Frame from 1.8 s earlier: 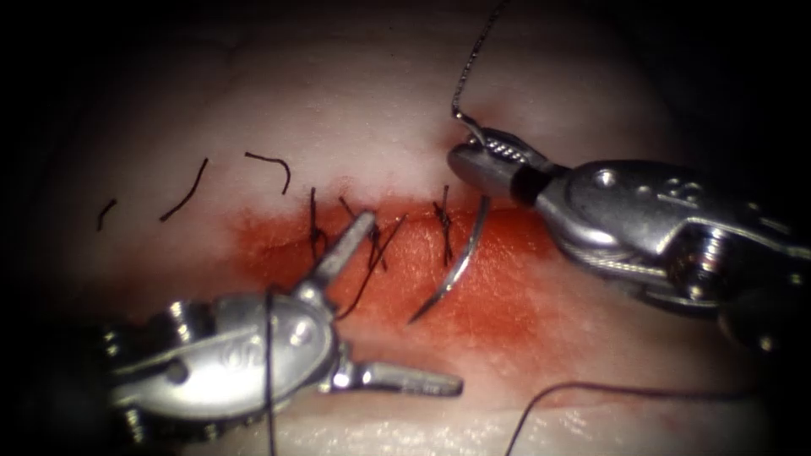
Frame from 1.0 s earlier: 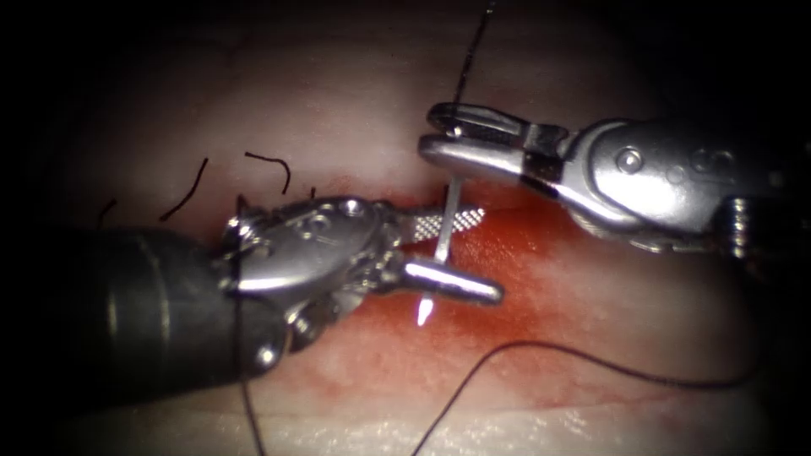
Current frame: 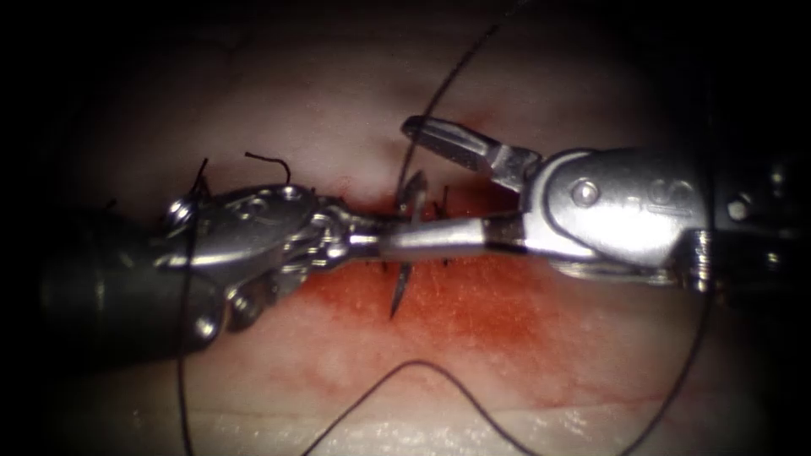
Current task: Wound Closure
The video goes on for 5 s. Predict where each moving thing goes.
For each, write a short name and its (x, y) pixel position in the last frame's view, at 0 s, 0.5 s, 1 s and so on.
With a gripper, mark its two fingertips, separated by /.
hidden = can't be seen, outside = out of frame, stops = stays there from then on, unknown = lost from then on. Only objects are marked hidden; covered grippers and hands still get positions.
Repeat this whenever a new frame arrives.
curved suture needle: (407, 243) (408, 243) (419, 240) (461, 221) (529, 183) (568, 155) (529, 150) (512, 138) (510, 139) stops
black suture thread: (446, 317) (448, 317) (453, 317) (475, 314) (515, 308) (539, 300) stops
left gripper: (436, 234)/(436, 250) (442, 236)/(441, 250) (424, 208)/(442, 262) (419, 180)/(456, 273) (486, 215)/(503, 256) (517, 240)/(521, 250) (493, 268)/(504, 291) (479, 276)/(494, 311) (475, 275)/(492, 315) stops
right gripper: (404, 125)/(380, 242) (392, 124)/(367, 213) (392, 130)/(373, 187) (427, 134)/(418, 168) (490, 118)/(486, 152) (528, 100)/(525, 134) (489, 99)/(486, 133) (478, 89)/(474, 119) (477, 91)/(474, 119) (477, 97)/(474, 125) (476, 98)/(473, 126)

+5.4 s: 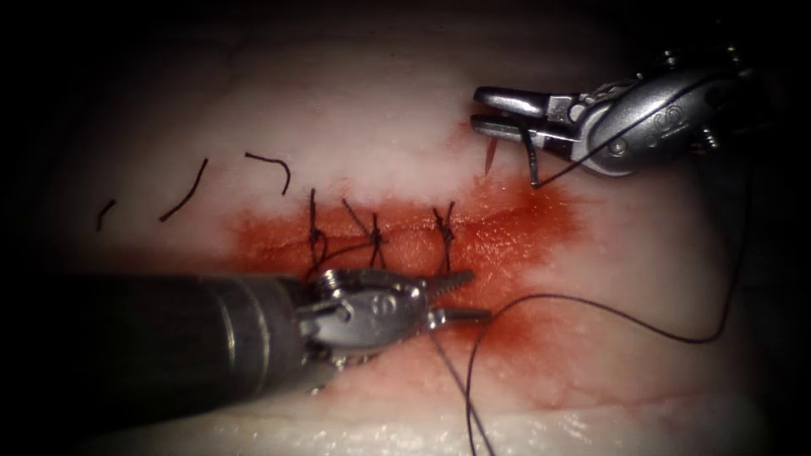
curved suture needle: (507, 143) (503, 141) (499, 175) (490, 210) (485, 219) (480, 224) (487, 228) (498, 203) (492, 184) (466, 171) (464, 172)
black suture thread: (535, 296) (532, 295) (538, 294) (542, 295) (542, 299) (542, 301) (547, 301) (547, 289) (533, 277) (485, 244) (458, 224)
left gripper: (474, 275)/(490, 317) (474, 276)/(492, 318) (470, 278)/(487, 319) (466, 278)/(484, 319) (466, 272)/(485, 319) (466, 267)/(487, 320) (476, 269)/(498, 318) (485, 269)/(503, 316) (489, 275)/(505, 323) (487, 280)/(504, 332) (486, 285)/(503, 337)
right gripper: (475, 95)/(471, 123) (471, 92)/(468, 120) (465, 130)/(462, 156) (454, 168)/(451, 192) (448, 180)/(444, 204) (445, 187)/(438, 213) (450, 191)/(447, 219) (462, 167)/(458, 195) (451, 153)/(448, 181) (417, 133)/(417, 156) (417, 131)/(419, 151)

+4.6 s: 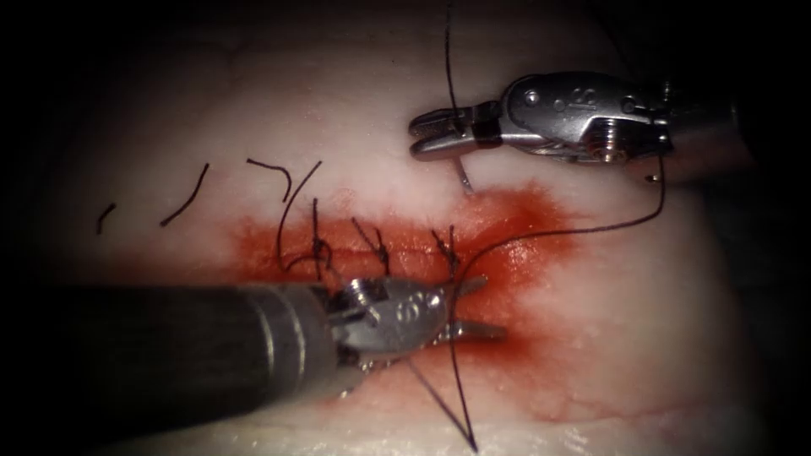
curved suture needle: (461, 168) (465, 173) (469, 172) (470, 189) (471, 211) (470, 201) (479, 196) (481, 220) (483, 238) (486, 230) (489, 222)
black suture thread: (475, 237) (454, 221) (424, 195) (405, 171) (423, 183) (468, 219) (466, 208) (464, 200) (466, 189) (486, 169) (505, 150)
left gripper: (487, 281)/(504, 333) (485, 286)/(503, 338) (485, 288)/(503, 339) (484, 289)/(504, 341) (485, 287)/(504, 339) (485, 282)/(504, 334) (485, 283)/(504, 335) (485, 285)/(504, 337) (487, 284)/(505, 338) (497, 270)/(511, 333) (506, 256)/(516, 328)
right gripper: (411, 128)/(412, 149) (419, 132)/(420, 152) (424, 129)/(424, 148) (430, 162)/(427, 176) (433, 187)/(431, 207) (432, 144)/(434, 195) (440, 129)/(444, 177) (431, 151)/(432, 184) (434, 164)/(434, 186) (487, 141)/(489, 175) (541, 119)/(543, 163)

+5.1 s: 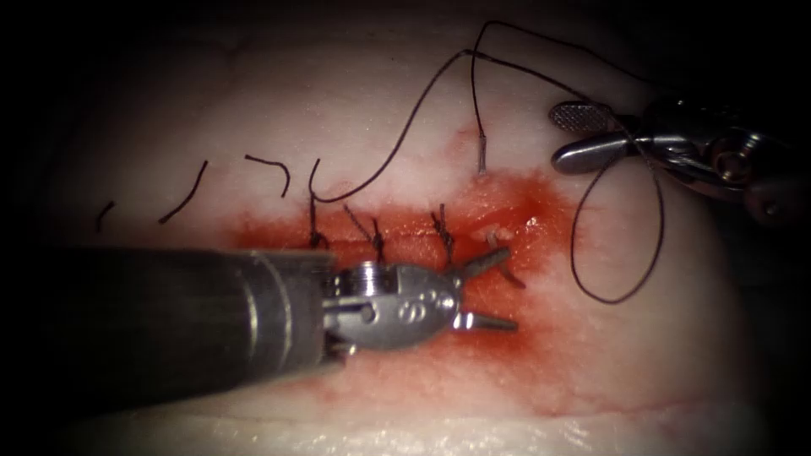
curved suture needle: (489, 220) (488, 224) (492, 226) (502, 228) (507, 158) (511, 70) (490, 215) (514, 223) (526, 224) stops
black suture thread: (509, 146) (528, 177) (520, 214) (472, 263) (406, 224) (336, 165) (329, 139) (333, 142) stops
left gripper: (508, 253)/(517, 327) (514, 249)/(522, 291) (522, 247)/(527, 267) (535, 246)/(535, 261) (545, 182)/(546, 206) (555, 103)/(558, 139) (527, 274)/(527, 303) (544, 301)/(540, 328) (554, 298)/(551, 325) stops
right gripper: (551, 114)/(554, 161) (612, 175)/(615, 221) (632, 250)/(635, 303) (589, 348)/(593, 419) (569, 328)/(570, 387) (554, 279)/(553, 319) (565, 231)/(563, 260) (559, 200)/(561, 231) (514, 199)/(518, 218) (496, 219)/(500, 233) (490, 217)/(494, 227)

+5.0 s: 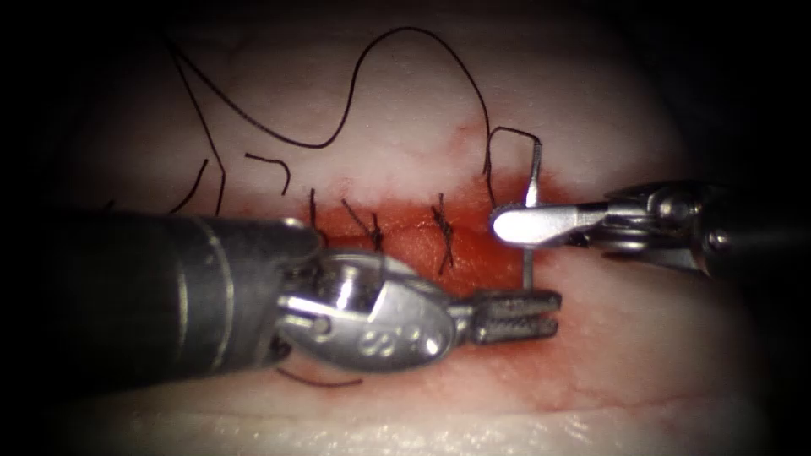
curved suture needle: (530, 228) (522, 237) (561, 205) (576, 199) (571, 217) (560, 227) (531, 224) (478, 205) (473, 210) (480, 220) (487, 215)
black suture thread: (336, 146) (335, 147) (352, 144) (360, 144) (356, 138) (348, 147) (331, 159) (303, 171) stops
left gripper: (560, 300)/(556, 328) (553, 309)/(549, 336) (526, 258)/(532, 294) (503, 255)/(505, 271) (492, 226)/(491, 240) (474, 228)/(472, 240) (461, 234)/(456, 250) (459, 232)/(450, 263) (458, 229)/(447, 266) (457, 225)/(445, 266) (456, 180)/(469, 246)
right gripper: (490, 217)/(494, 227) (480, 222)/(482, 229) (522, 163)/(526, 174) (546, 141)/(549, 157) (542, 151)/(547, 172) (529, 159)/(534, 183) (505, 152)/(507, 178) (465, 127)/(462, 153) (460, 140)/(455, 167) (464, 163)/(459, 190) (465, 168)/(463, 196)

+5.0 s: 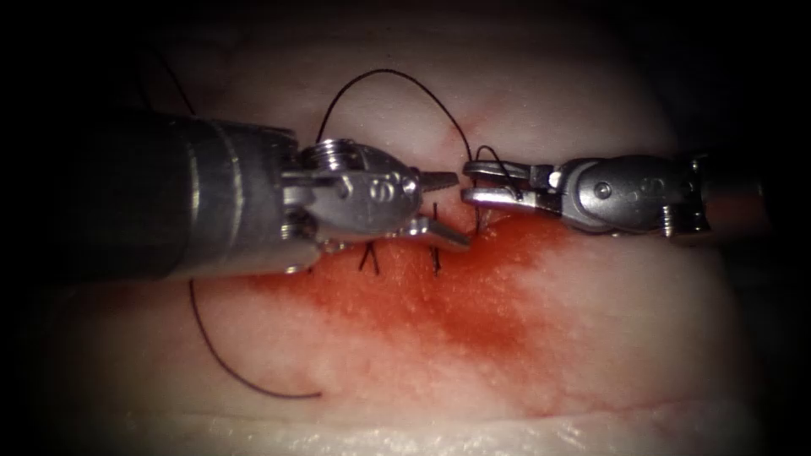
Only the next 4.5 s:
curved suture needle: (487, 215) (483, 203) (488, 199) (490, 199) (491, 200) (491, 202) (490, 209) (496, 225) (505, 266) (509, 288)
black suture thread: (304, 174) (291, 176) (292, 177) (293, 177) (294, 177) (293, 178) (291, 182) (292, 187) (293, 198) (292, 203)
left gripper: (456, 180)/(469, 246) (493, 307)/(501, 351) (511, 306)/(518, 350) (507, 303)/(513, 344) (503, 305)/(510, 344) (499, 308)/(505, 345) (493, 310)/(498, 348) (491, 311)/(497, 349) (489, 315)/(494, 350) (485, 318)/(491, 352)
right gripper: (465, 168)/(463, 196) (459, 156)/(459, 184) (458, 151)/(460, 178) (455, 147)/(458, 172) (454, 136)/(456, 160) (452, 130)/(454, 152) (449, 141)/(452, 162) (453, 156)/(456, 178) (459, 210)/(461, 229) (461, 237)/(463, 255)

